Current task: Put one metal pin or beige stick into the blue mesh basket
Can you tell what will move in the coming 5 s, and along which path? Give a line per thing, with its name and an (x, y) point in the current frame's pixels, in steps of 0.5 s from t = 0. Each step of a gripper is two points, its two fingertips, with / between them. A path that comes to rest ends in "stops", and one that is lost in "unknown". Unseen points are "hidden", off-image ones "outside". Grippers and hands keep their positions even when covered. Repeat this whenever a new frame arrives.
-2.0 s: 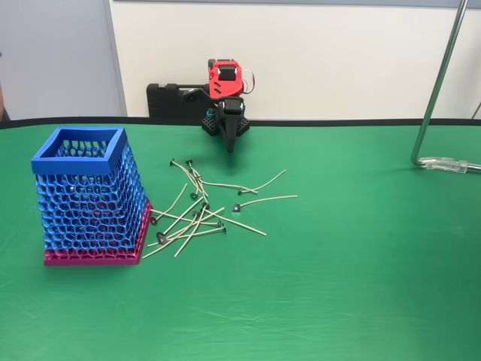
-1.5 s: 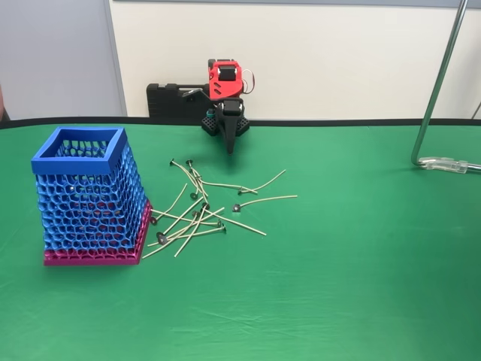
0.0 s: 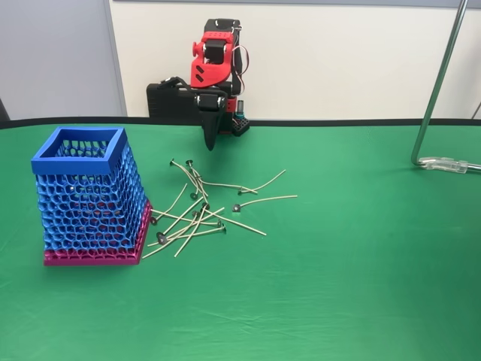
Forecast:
gripper: (210, 150)/(210, 150) (192, 153)/(191, 153) (189, 161)/(185, 163) (191, 171)/(184, 176) (194, 182)/(188, 188) (194, 188)/(188, 194) (197, 191)/(192, 197) (197, 192)/(193, 197) (195, 192)/(193, 196) stops

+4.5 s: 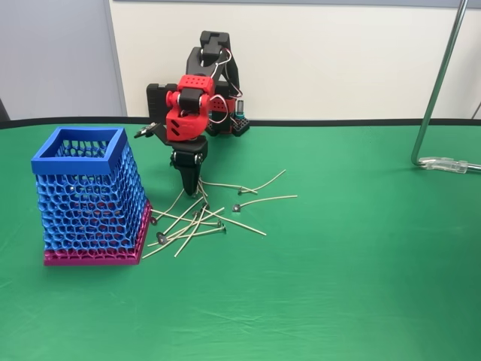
beige wick with metal base: (196, 184) (196, 184) (196, 184) (196, 182) (193, 177) (184, 153) (170, 124) (142, 112) (113, 99) (87, 78) (63, 63)
gripper: (193, 192)/(190, 196) (193, 193)/(190, 197) (192, 194)/(190, 197) (192, 194)/(192, 194) (192, 190)/(192, 190) (188, 166)/(188, 166) (172, 119)/(172, 119) (127, 66)/(127, 66) (101, 62)/(101, 62) (79, 63)/(79, 63) (66, 31)/(66, 31)

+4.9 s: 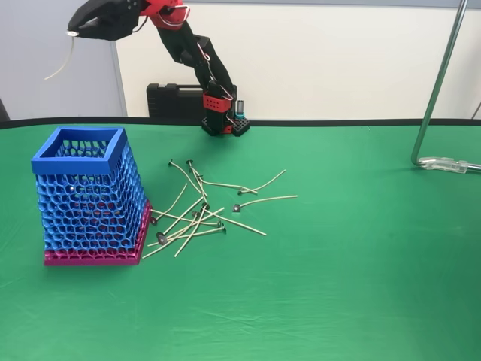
beige wick with metal base: (64, 57) (62, 89) (80, 148) (98, 208) (101, 220) stops
gripper: (66, 28)/(66, 28) (68, 61)/(68, 61) (58, 59)/(58, 45) (48, 42)/(51, 16) (49, 56)/(49, 56) (133, 89)/(133, 89) (209, 124)/(209, 124) (217, 135)/(217, 135) (222, 146)/(222, 146) (222, 148)/(222, 148) (224, 153)/(224, 153)

